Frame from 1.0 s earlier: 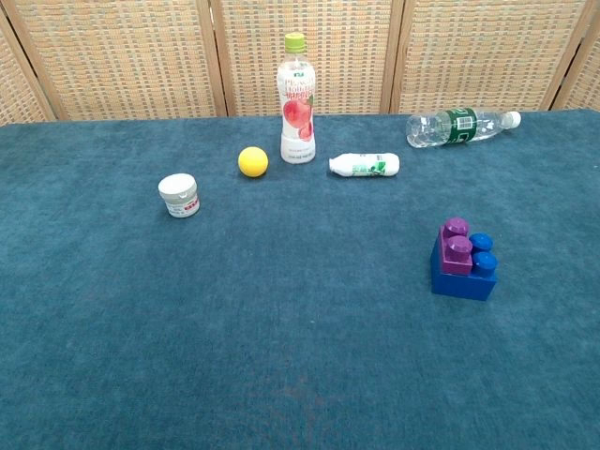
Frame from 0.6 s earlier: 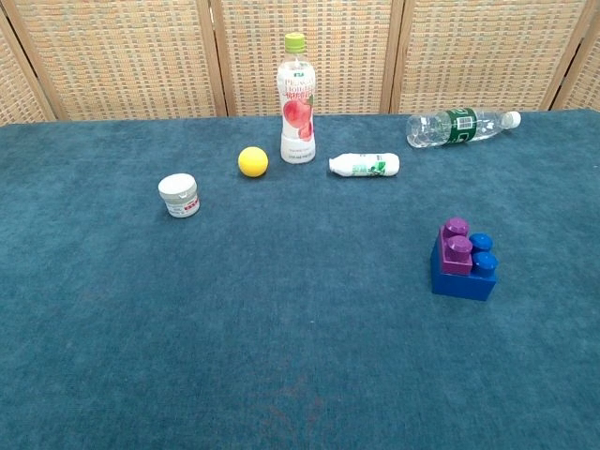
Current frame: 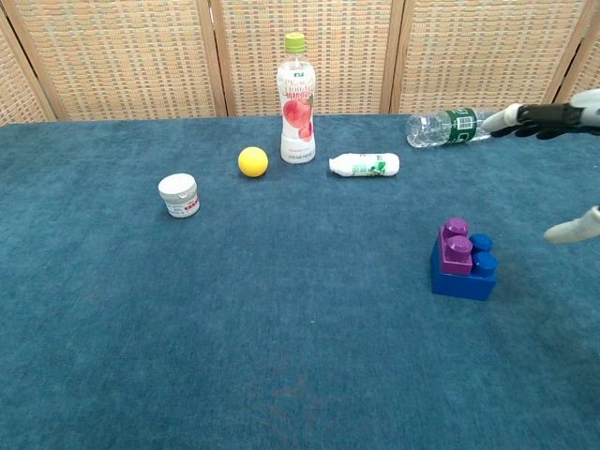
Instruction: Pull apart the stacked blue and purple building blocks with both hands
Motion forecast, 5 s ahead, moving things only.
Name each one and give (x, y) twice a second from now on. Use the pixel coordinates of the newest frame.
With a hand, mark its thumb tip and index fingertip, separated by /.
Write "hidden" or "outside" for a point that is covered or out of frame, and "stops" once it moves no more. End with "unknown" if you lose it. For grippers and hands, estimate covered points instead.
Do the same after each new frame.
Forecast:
blue building block: (463, 266) (463, 266) (465, 265) (466, 264) (457, 259) (405, 203) (343, 144) (305, 119) (290, 113) (285, 104) (282, 98)
purple building block: (456, 247) (456, 247) (457, 245) (459, 244) (451, 238) (408, 178) (356, 113) (322, 88) (308, 81) (305, 74) (307, 73)
left robot hand: outside outside outside outside outside outside (107, 139)/(140, 19) (181, 136)/(206, 30) (233, 136)/(253, 33) (259, 142)/(277, 53) (277, 139)/(282, 58)
right robot hand: (547, 236)/(484, 127) (460, 272)/(424, 202) (459, 268)/(442, 217) (464, 271)/(448, 221) (457, 266)/(442, 216) (409, 208)/(402, 156) (351, 142)/(353, 90) (313, 114)/(329, 63) (297, 108)/(317, 57) (292, 97)/(315, 50) (292, 94)/(316, 50)

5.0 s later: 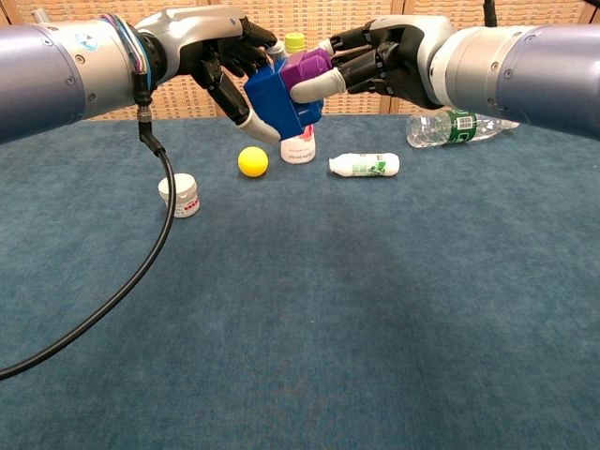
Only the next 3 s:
blue building block: (282, 98) (279, 92) (262, 86) (198, 90) (122, 136) (115, 205) (120, 221)
purple building block: (307, 73) (307, 67) (324, 58) (369, 74) (416, 147) (428, 223) (353, 247)
left robot hand: (277, 139)/(282, 58) (281, 127)/(282, 50) (261, 124)/(262, 46) (196, 126)/(201, 52) (108, 165)/(135, 94) (77, 215)/(129, 130) outside
right robot hand: (292, 94)/(316, 50) (292, 89)/(316, 45) (311, 81)/(337, 39) (358, 97)/(376, 54) (416, 174)/(407, 124) (476, 233)/(439, 171) (529, 186)/(476, 77)

